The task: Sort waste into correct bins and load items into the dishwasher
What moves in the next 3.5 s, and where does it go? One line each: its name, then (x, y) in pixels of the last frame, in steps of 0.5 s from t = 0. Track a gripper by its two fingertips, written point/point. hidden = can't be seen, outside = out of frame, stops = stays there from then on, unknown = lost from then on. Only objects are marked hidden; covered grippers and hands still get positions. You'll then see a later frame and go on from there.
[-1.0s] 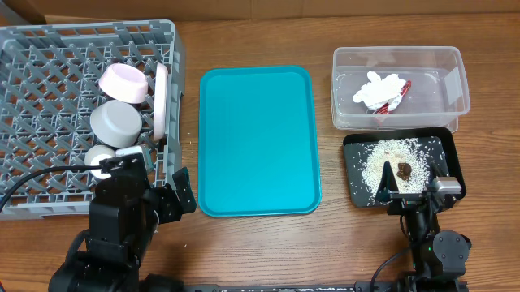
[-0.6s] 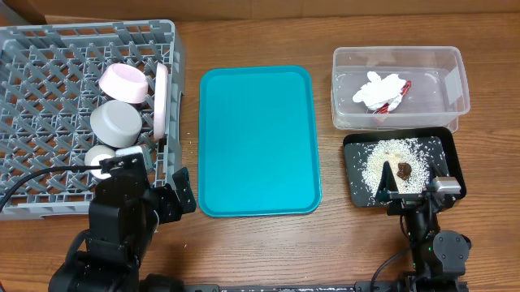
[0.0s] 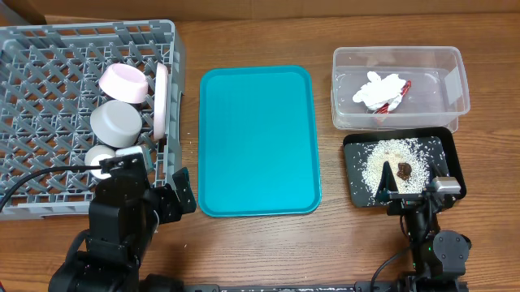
robot's left gripper: (136, 183)/(183, 173) (131, 159)/(175, 153) (138, 175)/(178, 168) stops

